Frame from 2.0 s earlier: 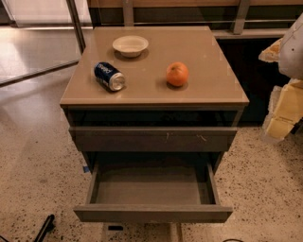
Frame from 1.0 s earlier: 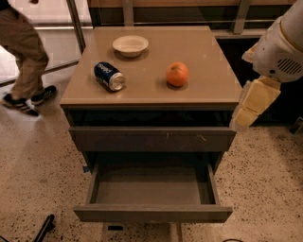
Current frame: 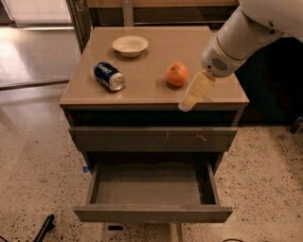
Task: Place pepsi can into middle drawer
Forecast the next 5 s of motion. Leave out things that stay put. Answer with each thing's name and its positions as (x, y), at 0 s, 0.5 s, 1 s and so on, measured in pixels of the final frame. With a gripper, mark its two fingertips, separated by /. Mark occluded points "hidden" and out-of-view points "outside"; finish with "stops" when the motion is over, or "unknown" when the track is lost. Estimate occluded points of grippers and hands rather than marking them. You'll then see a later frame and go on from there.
robot gripper with yellow fingers: (183, 109)/(205, 58) (178, 106)/(199, 57) (163, 99)/(182, 55) (136, 88)/(153, 49) (114, 79)/(129, 45) (104, 81)/(122, 49) (95, 83)/(115, 52) (97, 87)/(116, 58) (99, 91)/(116, 64) (101, 92)/(116, 69) (103, 90)/(115, 72)

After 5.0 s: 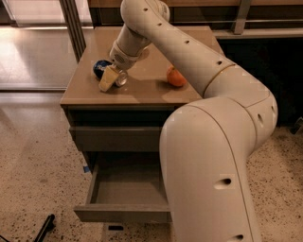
blue pepsi can: (110, 73) (108, 69) (107, 66) (107, 68) (120, 78) (133, 79) (147, 80) (156, 85) (162, 92) (169, 107) (178, 132)
robot gripper with yellow fingers: (103, 90)/(115, 72) (104, 85)/(115, 69) (105, 81)/(115, 66) (111, 83)/(120, 67) (124, 92)/(132, 76) (135, 95)/(145, 79) (146, 99)/(158, 81) (150, 109)/(166, 89) (155, 114)/(171, 95) (162, 129)/(178, 111) (170, 151)/(185, 136)

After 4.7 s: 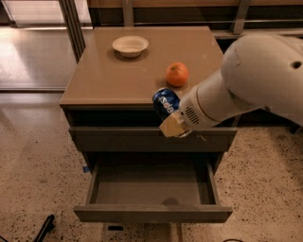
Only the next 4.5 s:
blue pepsi can: (172, 112) (180, 142) (184, 160) (184, 174) (183, 189) (177, 188) (175, 187) (175, 187) (173, 187) (172, 188)
robot gripper with yellow fingers: (164, 134)/(180, 117) (172, 160)/(188, 145) (176, 177)/(191, 164) (176, 189)/(191, 177) (176, 200)/(190, 190) (170, 198)/(183, 188) (168, 196)/(182, 186) (168, 196)/(182, 186) (165, 196)/(183, 185) (163, 197)/(183, 184)

